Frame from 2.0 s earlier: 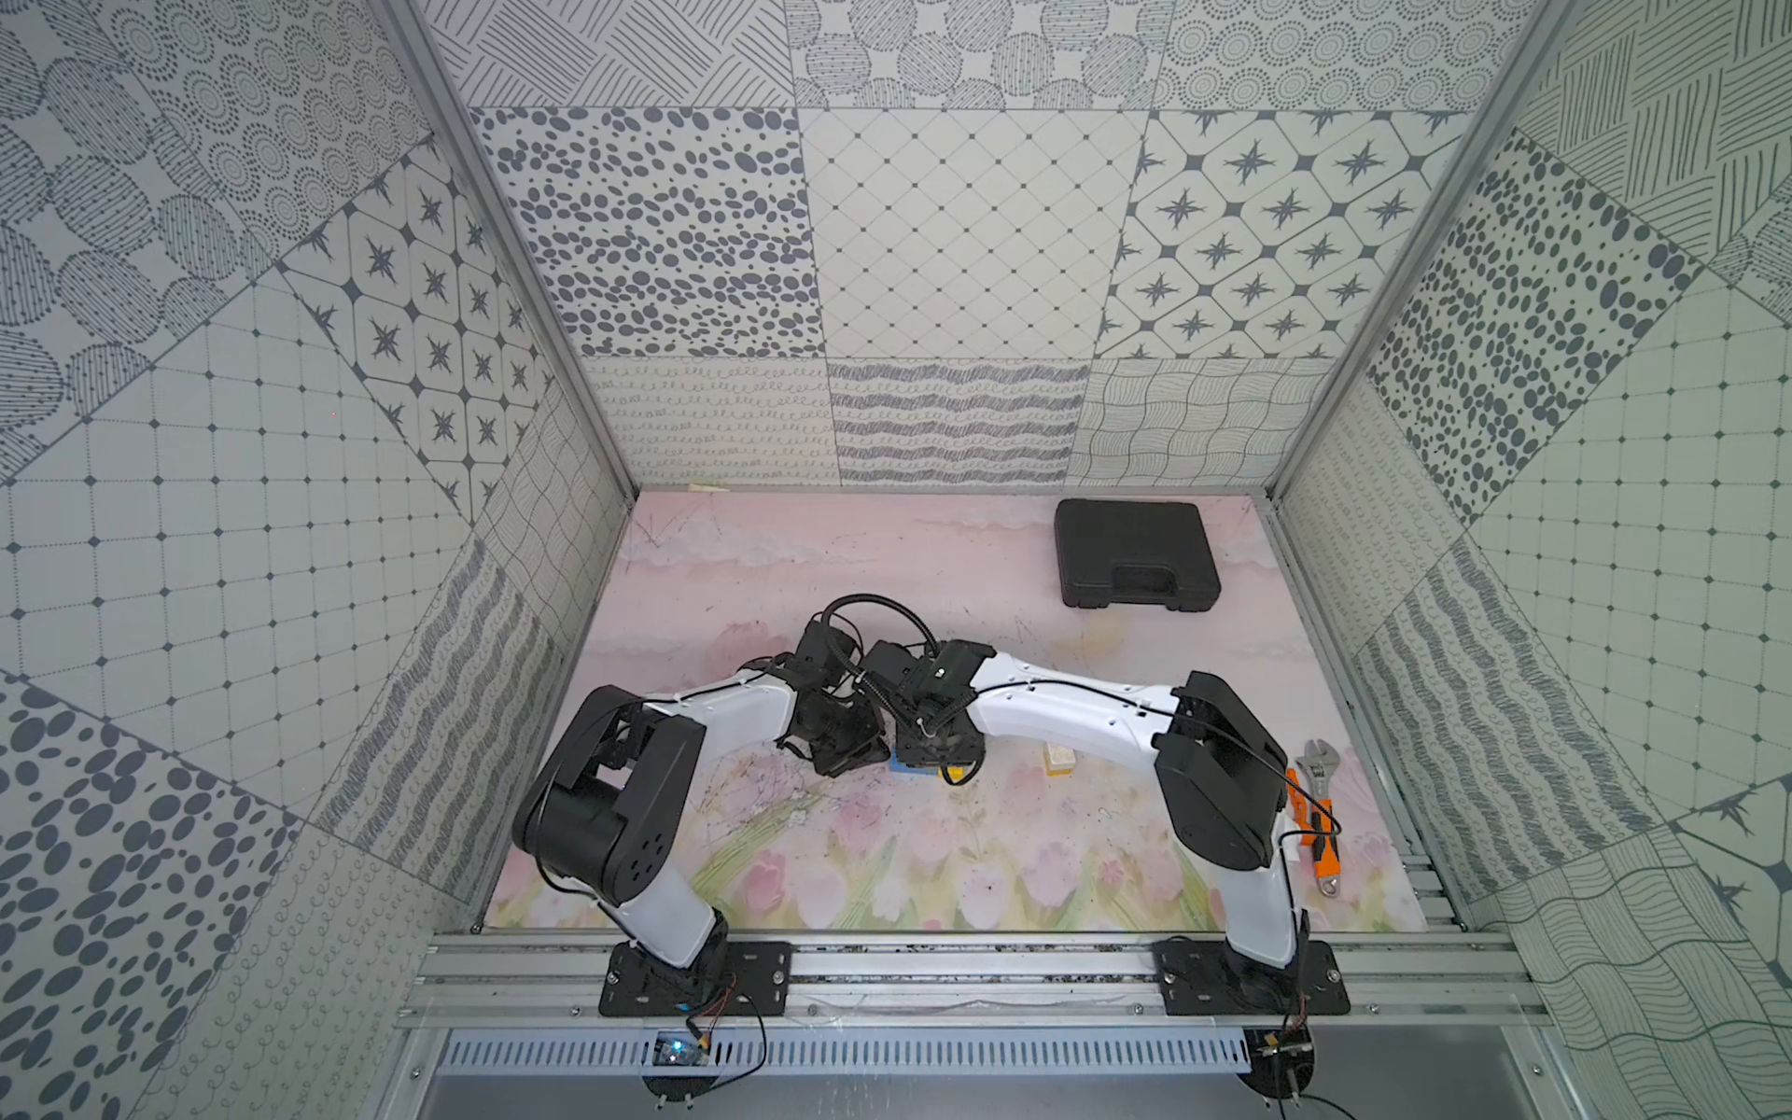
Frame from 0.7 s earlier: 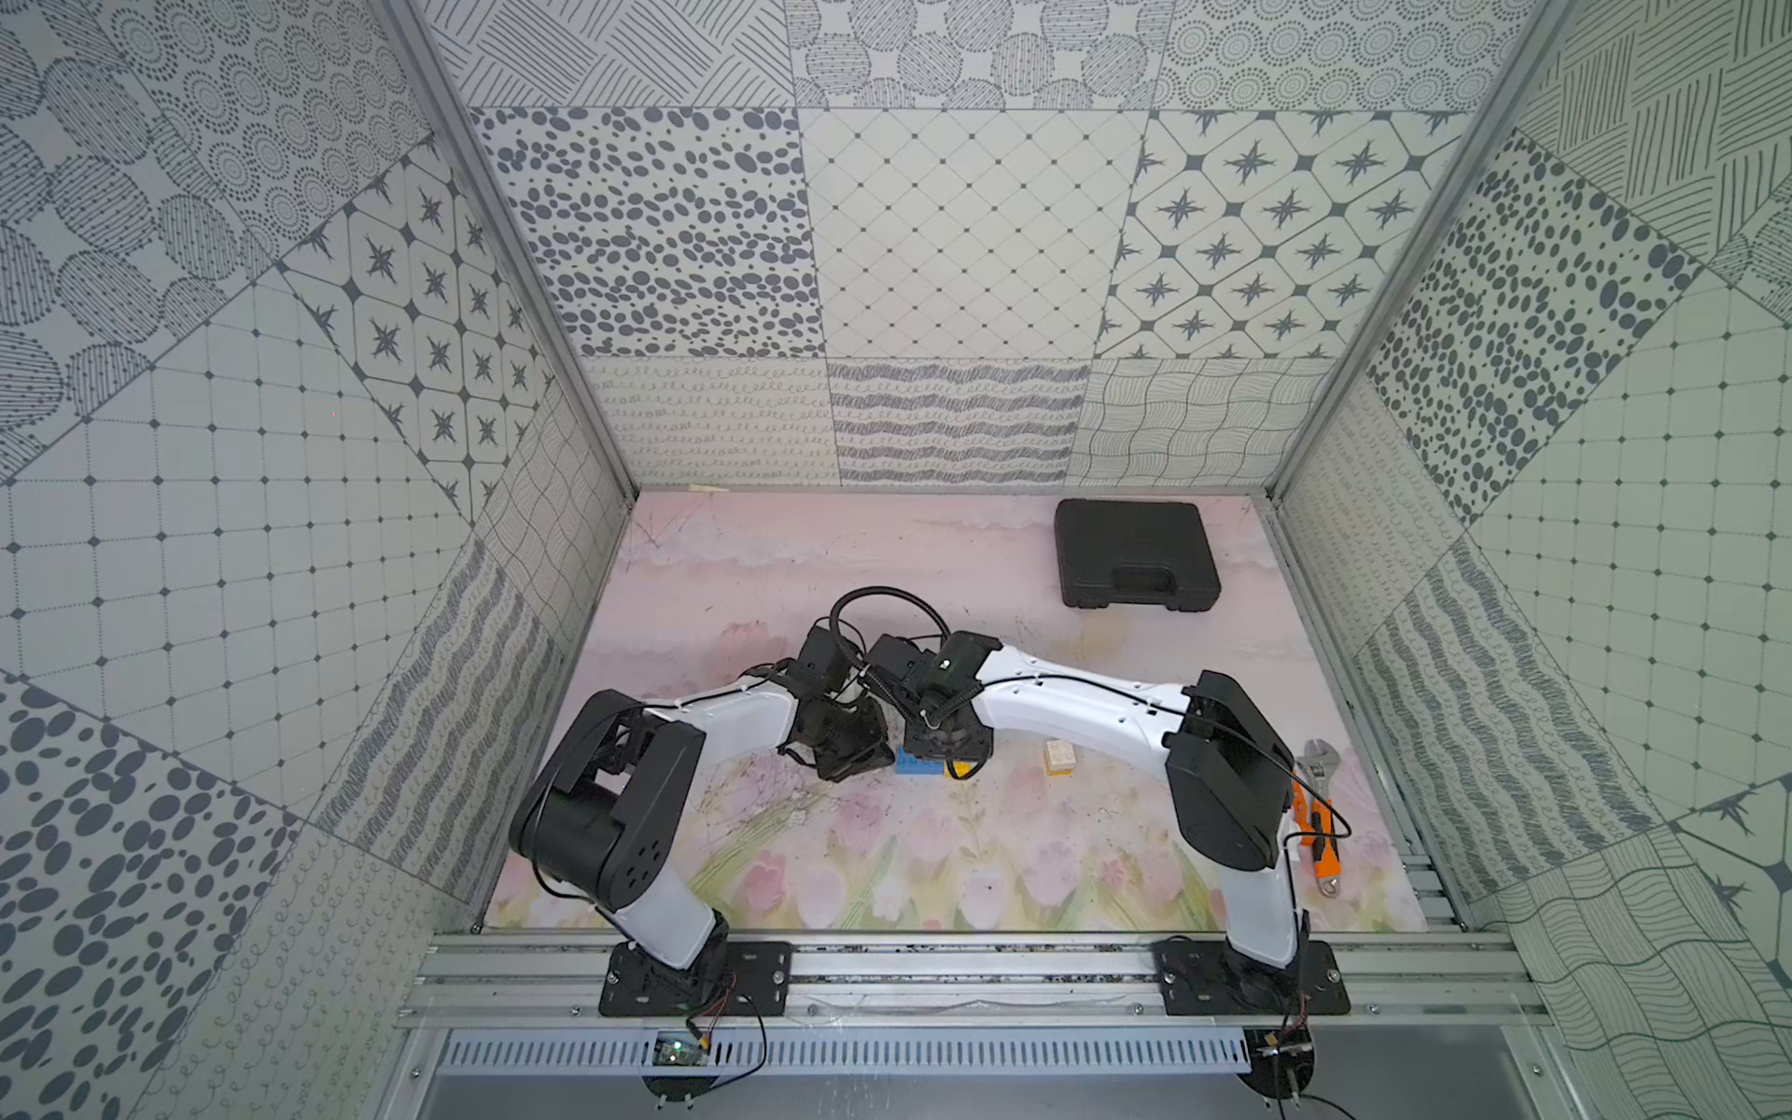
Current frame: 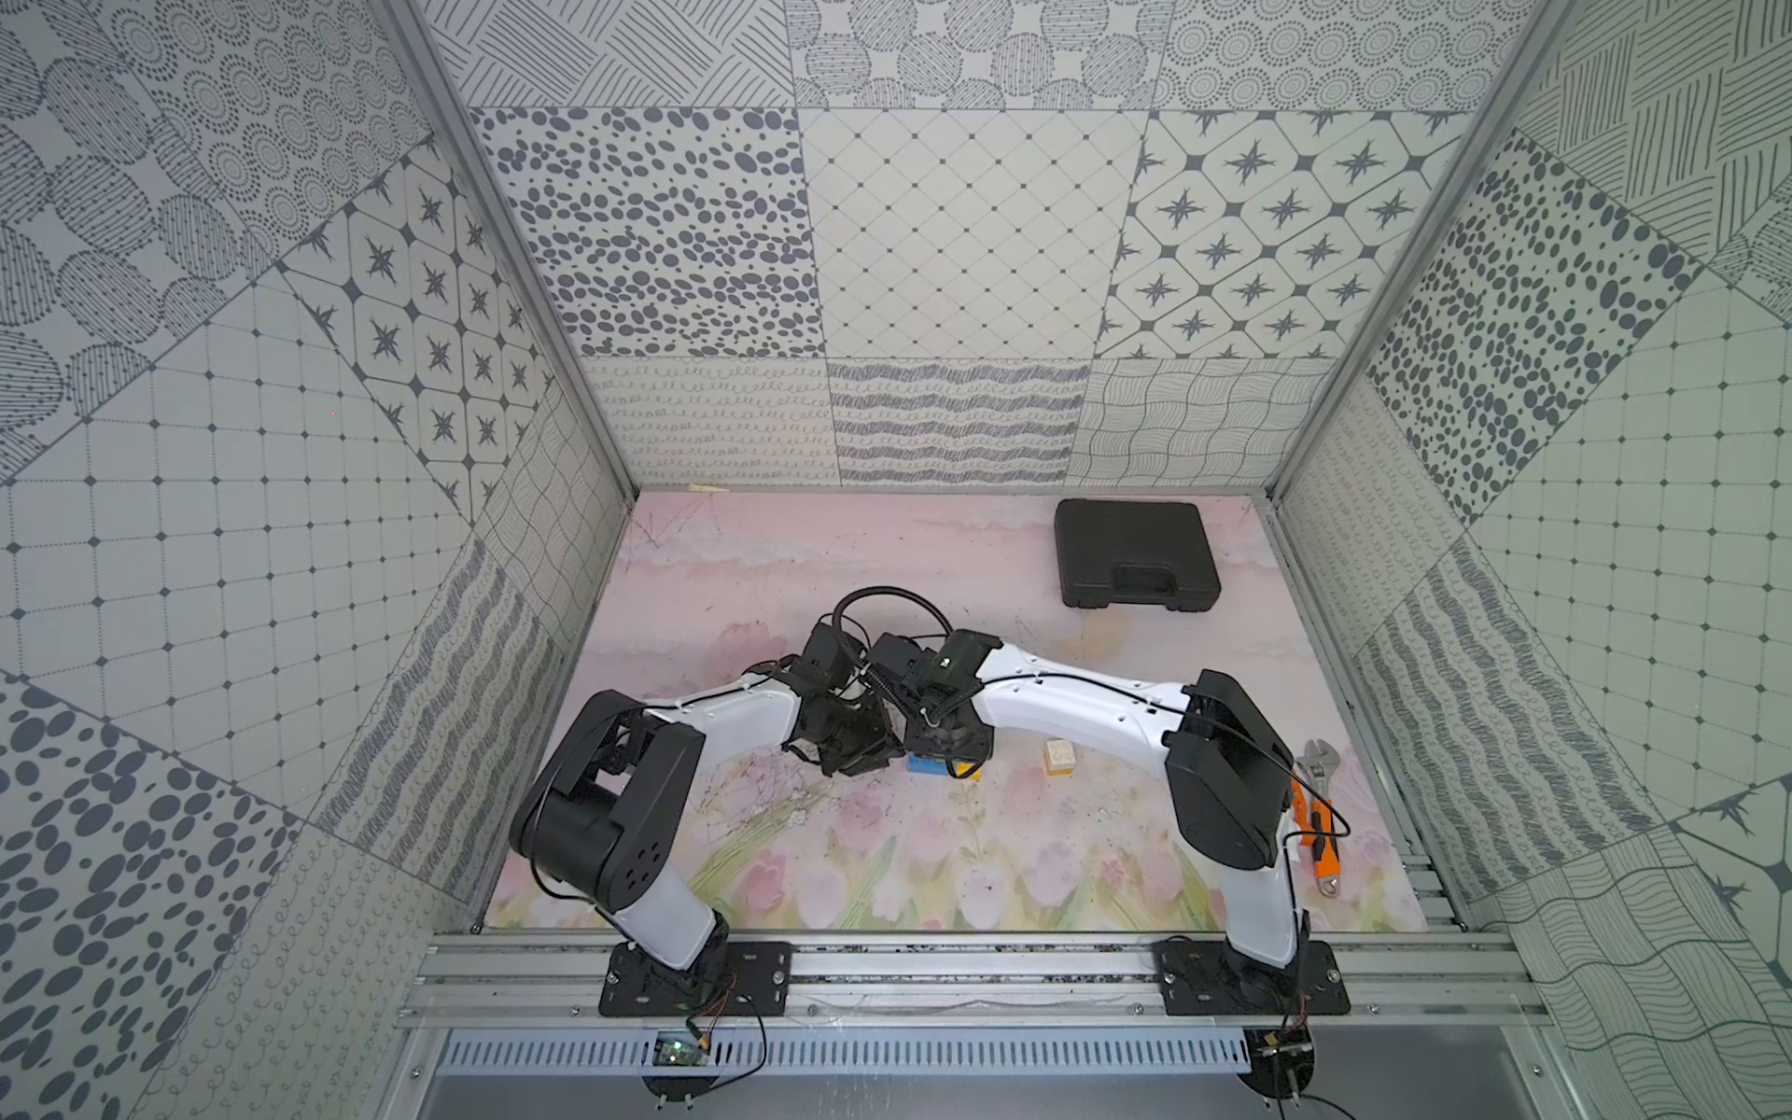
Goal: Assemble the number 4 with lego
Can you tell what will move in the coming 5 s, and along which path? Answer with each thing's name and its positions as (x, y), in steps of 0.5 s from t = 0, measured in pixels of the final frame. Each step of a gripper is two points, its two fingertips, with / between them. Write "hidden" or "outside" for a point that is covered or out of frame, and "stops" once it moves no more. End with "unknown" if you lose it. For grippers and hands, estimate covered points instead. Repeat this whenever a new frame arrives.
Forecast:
blue long lego brick: (932, 762) (942, 762) (955, 763) (966, 767) stops
yellow lego brick: (966, 767) hidden hidden hidden (1011, 767) stops
robot's left gripper: (889, 760)/(903, 752) (901, 766)/(909, 761) (928, 774)/(935, 771) stops
robot's right gripper: (936, 742)/(961, 745) (985, 748)/(1011, 751) (1003, 786)/(1029, 788) (972, 756)/(997, 757) (978, 755)/(1004, 755) stops

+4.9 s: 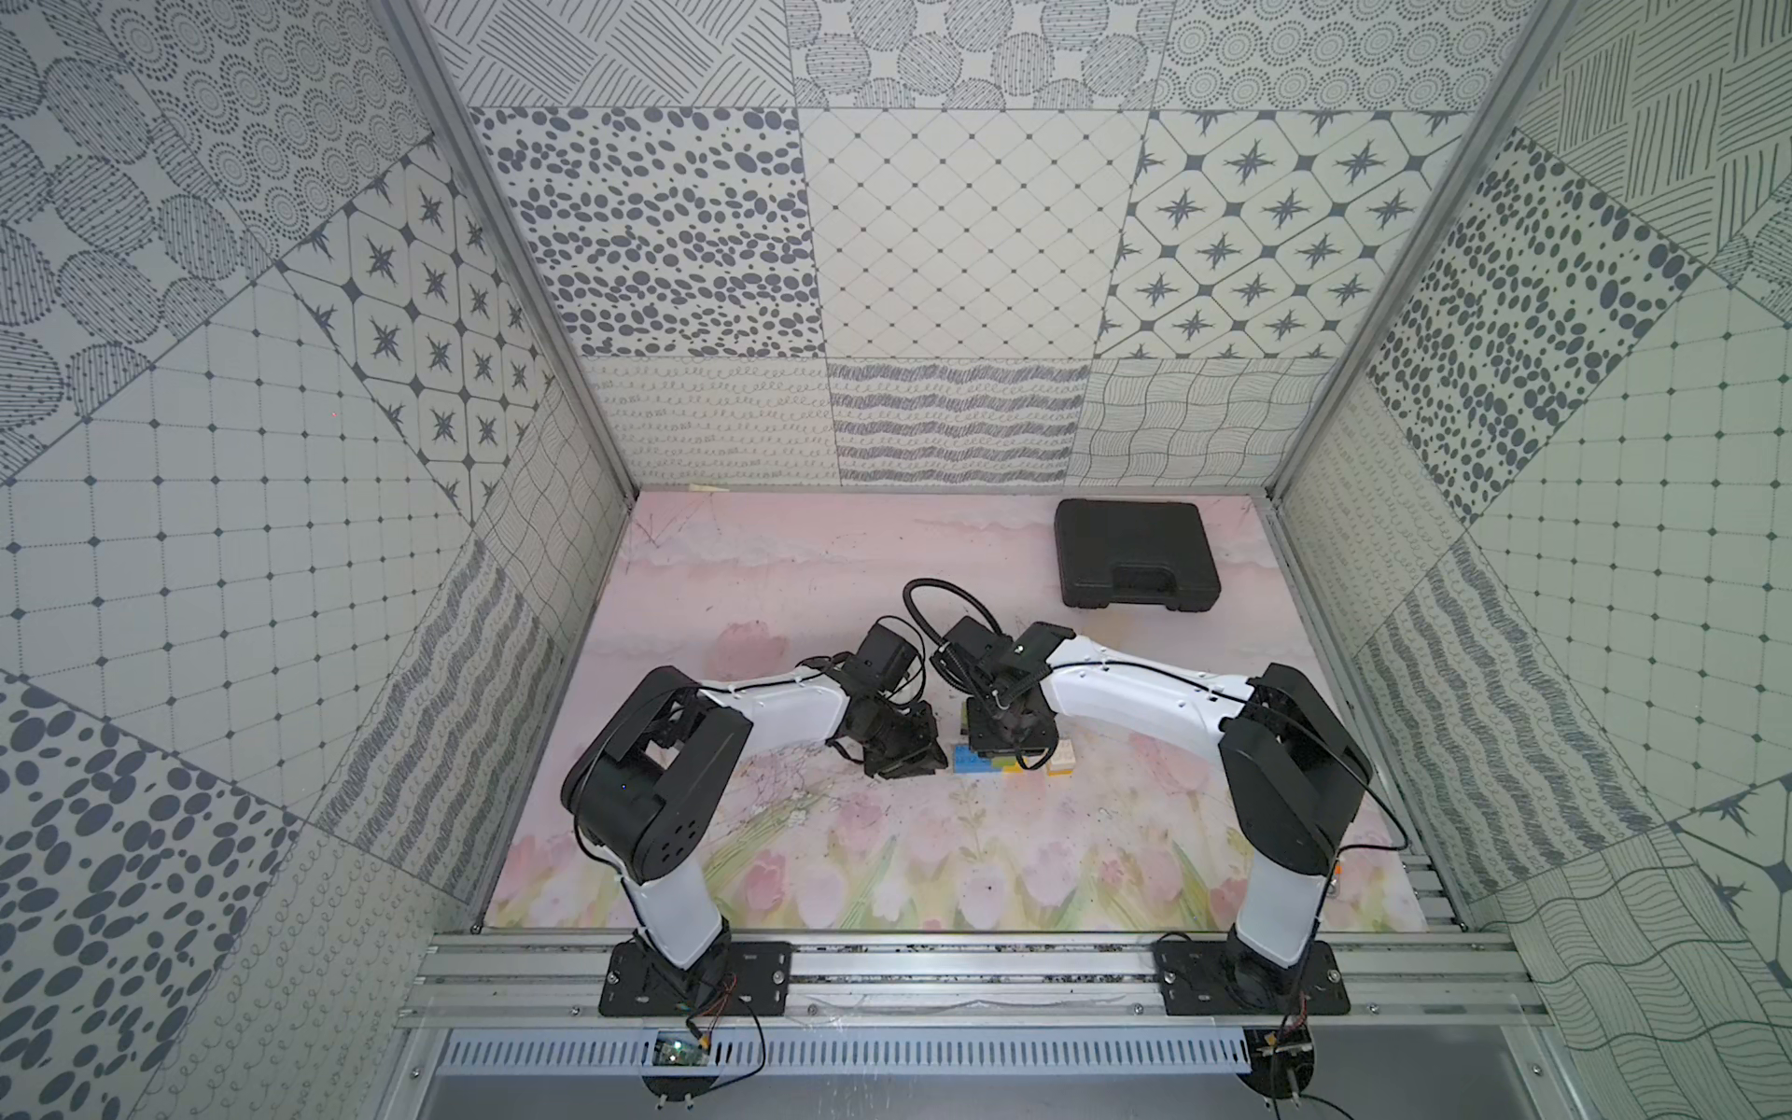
robot's left gripper: (935, 769)/(946, 764) (936, 769)/(946, 764) (936, 769)/(946, 764) (946, 771)/(954, 766) (947, 770)/(954, 766) (918, 790)/(926, 785) (916, 797)/(922, 794) (939, 795)/(943, 792) stops
robot's right gripper: (990, 748)/(1014, 747) (991, 758)/(1015, 755) (995, 755)/(1020, 753) (995, 760)/(1019, 759) (966, 708)/(1029, 704) (952, 720)/(996, 713) (969, 718)/(991, 714) (977, 753)/(1001, 747) (967, 763)/(991, 757) stops

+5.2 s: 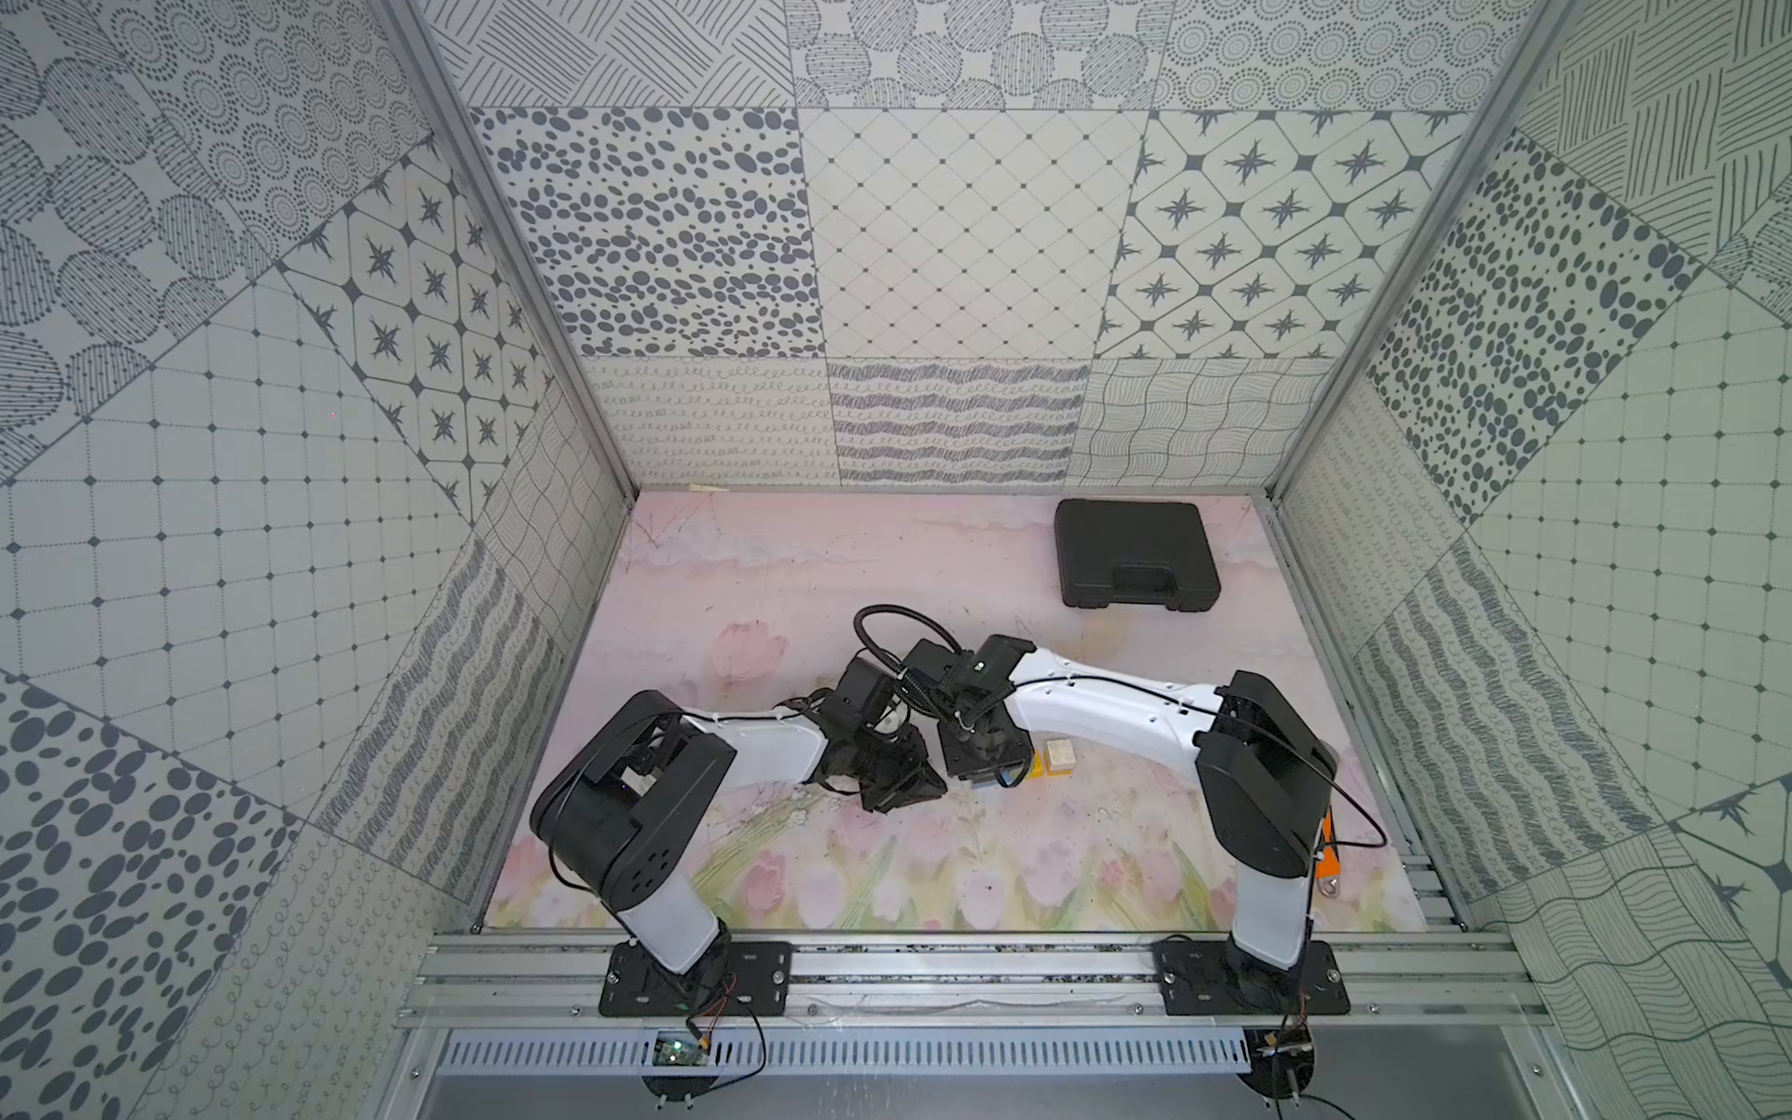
yellow lego brick: (1033, 764) (1032, 765) (1036, 768) (1033, 768) (1024, 761) (1022, 759) (1022, 759) (1022, 759) (1039, 734) (1086, 773) (1081, 776)
green and black lego piece: hidden hidden (984, 759) (992, 732) (1005, 708) hidden hidden hidden hidden hidden hidden
robot's left gripper: (939, 793)/(944, 789) (926, 810)/(939, 802) (965, 809)/(981, 800) (982, 769)/(991, 764) (990, 740)/(998, 736) (949, 733)/(958, 728) (935, 753)/(943, 748) (935, 752)/(943, 748) (957, 755)/(965, 750) (1014, 759)/(1020, 756) (1021, 757)/(1026, 754)
robot's right gripper: (971, 773)/(995, 767) (960, 773)/(1000, 766) (1002, 709)/(1069, 707) (1033, 750)/(1094, 750) (1040, 737)/(1101, 737) (994, 739)/(1050, 726) (1002, 745)/(1039, 736) (1007, 743)/(1030, 738) (1026, 714)/(1051, 712) (1074, 755)/(1101, 755) (1067, 758)/(1093, 756)

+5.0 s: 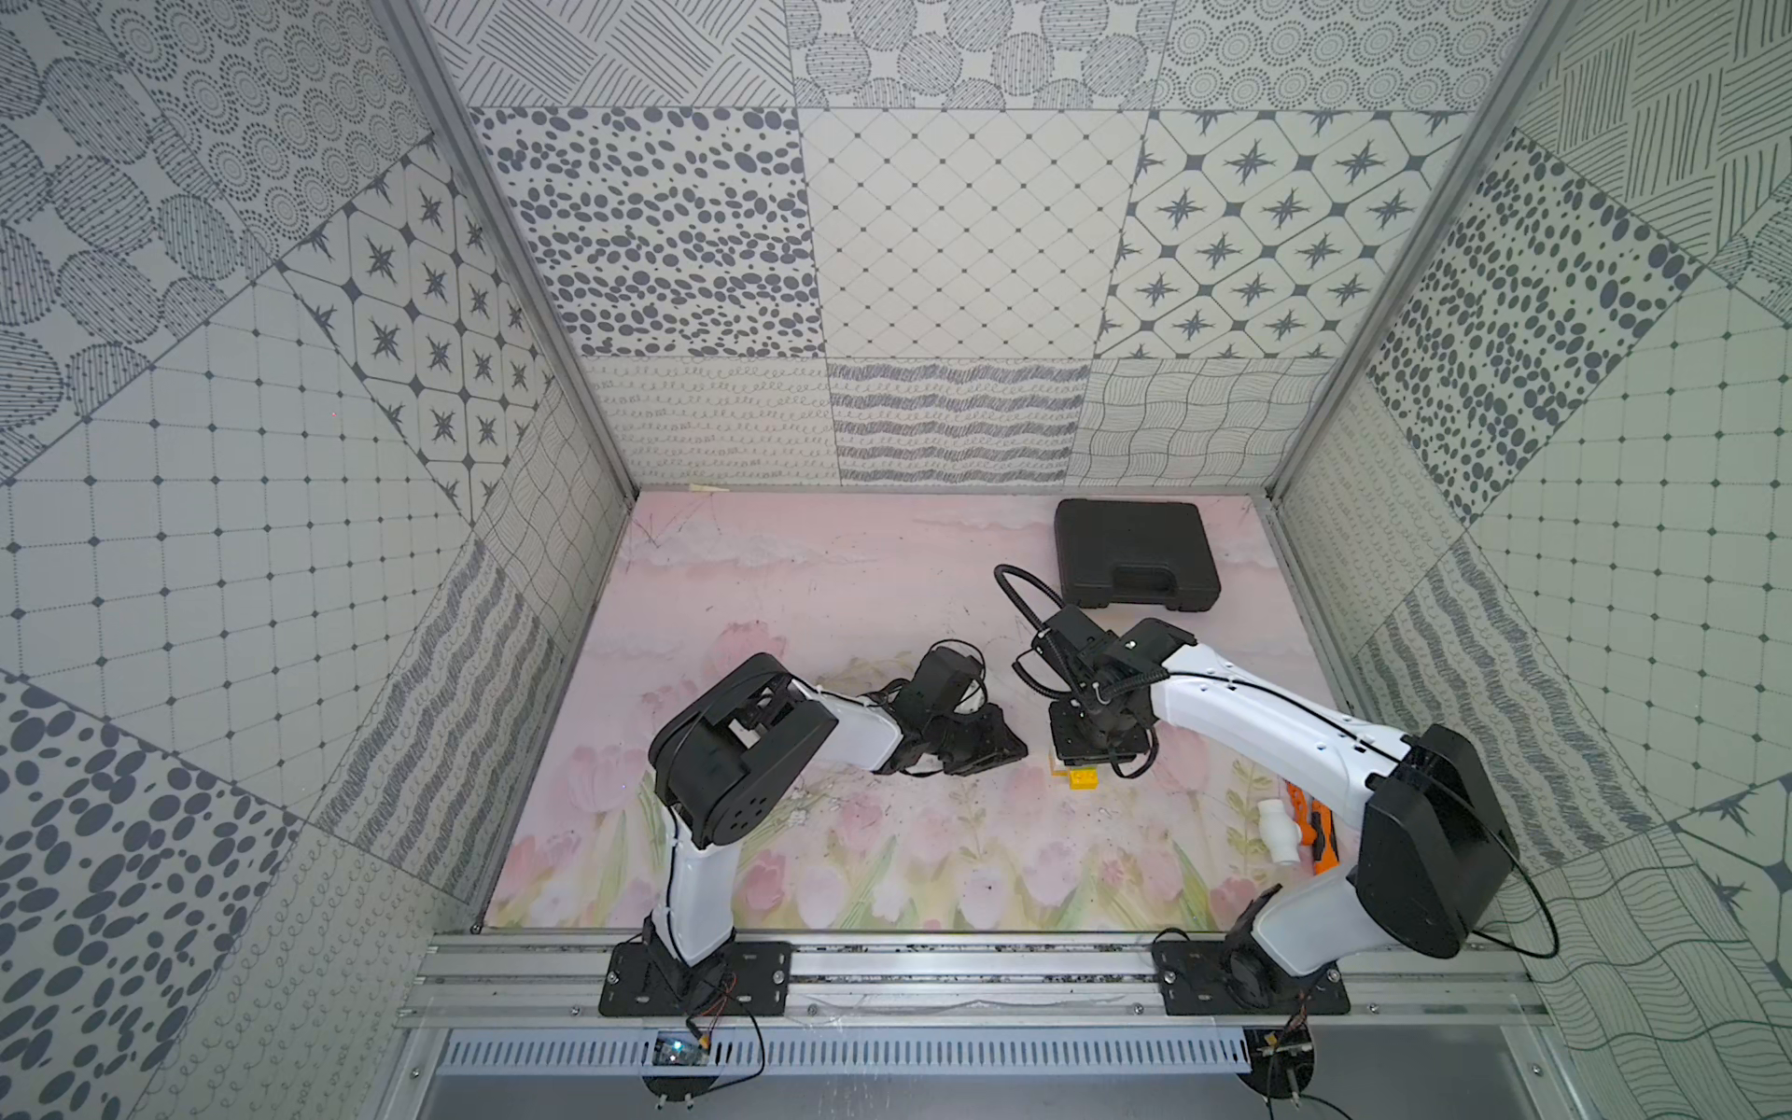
yellow lego brick: (1081, 776) (1075, 773) (1070, 764) (1070, 764) (1069, 763) (1066, 763) (1046, 777) (968, 814) (952, 809) (952, 809) (963, 819)
white and orange lego piece: (1064, 759) (1064, 759) (1064, 762) (1064, 762) (1063, 761) (1061, 760) (1036, 778) (941, 819) (921, 812) (921, 812) (935, 827)
robot's left gripper: (1021, 756)/(1026, 754) (1023, 755)/(1029, 753) (1024, 754)/(1029, 752) (1024, 754)/(1029, 752) (1024, 754)/(1029, 752) (1022, 753)/(1027, 751) (965, 707)/(977, 700) (878, 700)/(891, 690) (878, 726)/(888, 719) (918, 739)/(922, 736) (928, 766)/(931, 763)
robot's right gripper: (1067, 757)/(1093, 755) (1062, 755)/(1088, 754) (1057, 745)/(1082, 744) (1058, 747)/(1083, 746) (1056, 746)/(1081, 745) (1056, 747)/(1081, 746) (1030, 751)/(1055, 750) (951, 788)/(973, 794) (980, 770)/(1032, 776) (1016, 823)/(1053, 823) (1019, 833)/(1055, 832)

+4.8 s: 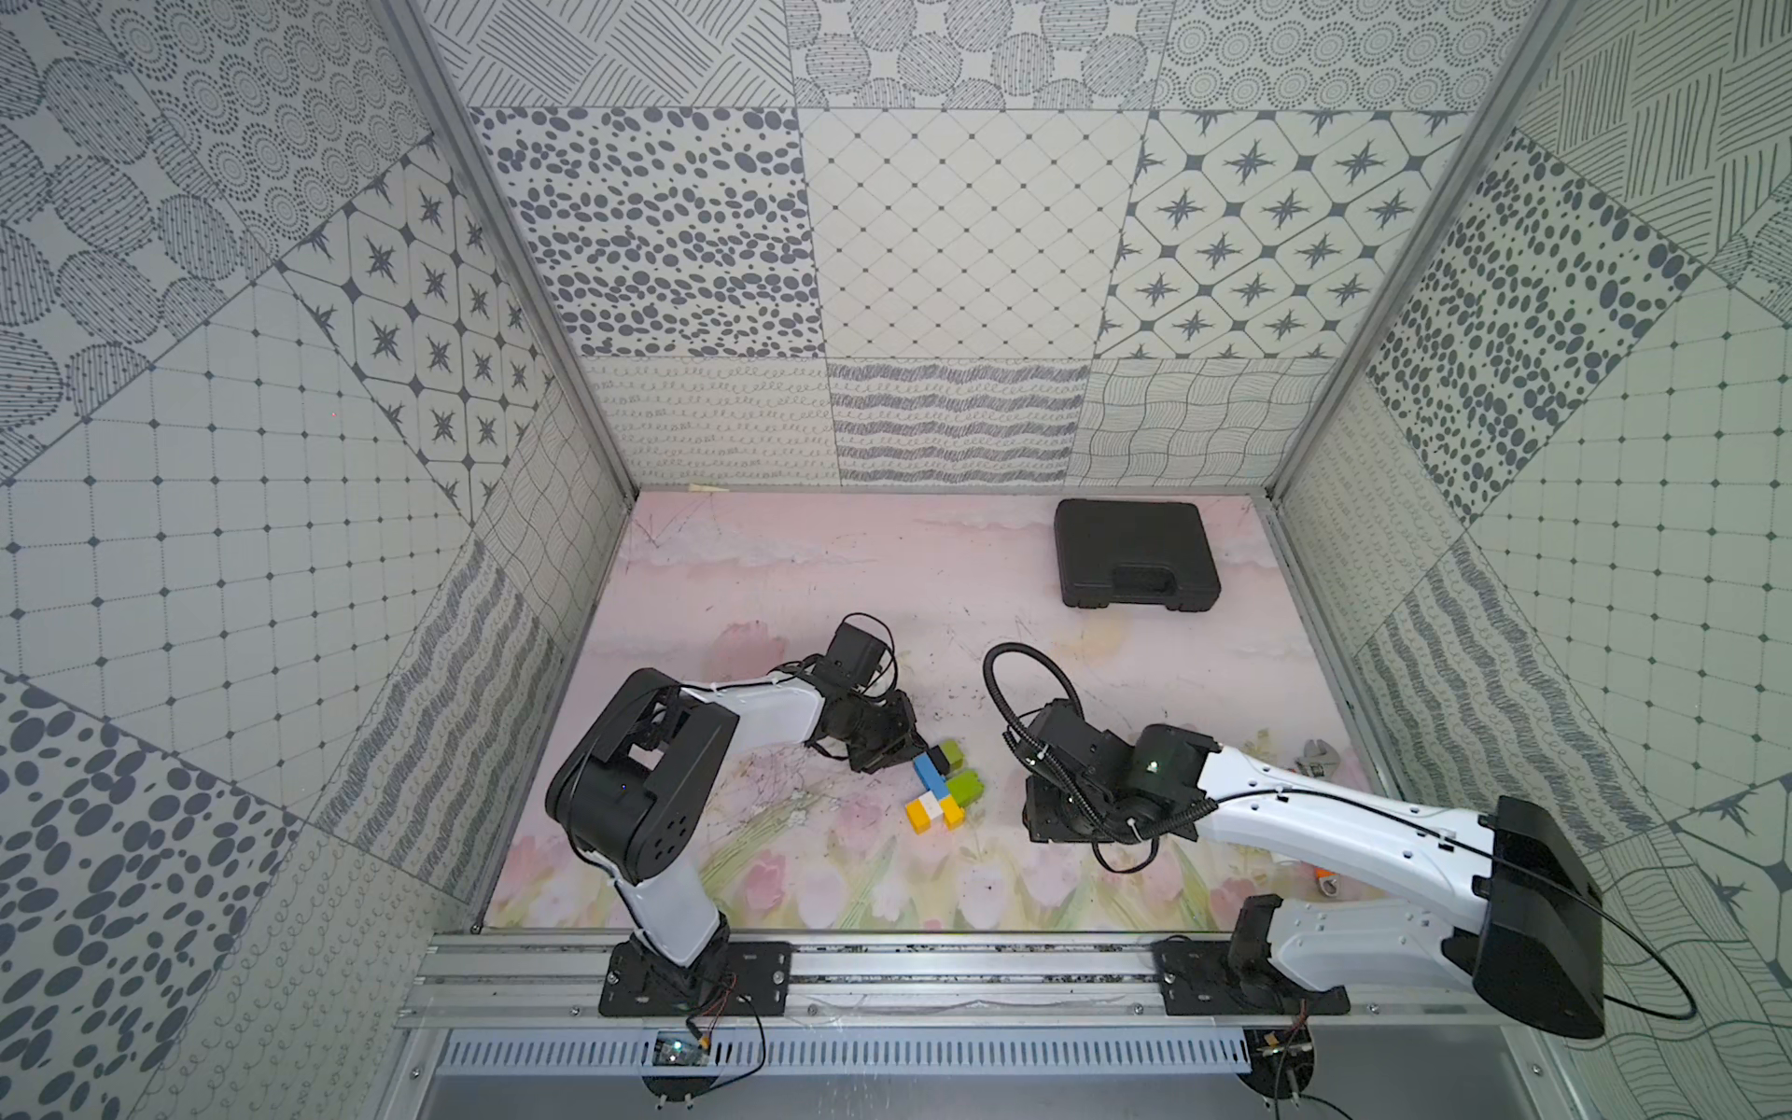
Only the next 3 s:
blue long lego brick: (930, 776) (944, 812) (955, 823) stops
yellow lego brick: (952, 809) (980, 834) stops
green and black lego piece: (944, 756) (949, 784) stops
white and orange lego piece: (921, 812) (955, 848) (974, 860) stops
robot's left gripper: (924, 754)/(927, 752) (924, 794)/(928, 791) (927, 764)/(935, 758) (768, 572)/(828, 565) (651, 680)/(719, 661) (682, 679)/(747, 664) (705, 658)/(770, 650)
robot's right gripper: (1024, 819)/(1060, 820) (1038, 829)/(1075, 830) (1094, 642)/(1172, 652) (1211, 627)/(1294, 653) (1188, 669)/(1258, 689) (1149, 634)/(1214, 639) (1147, 635)/(1212, 640)

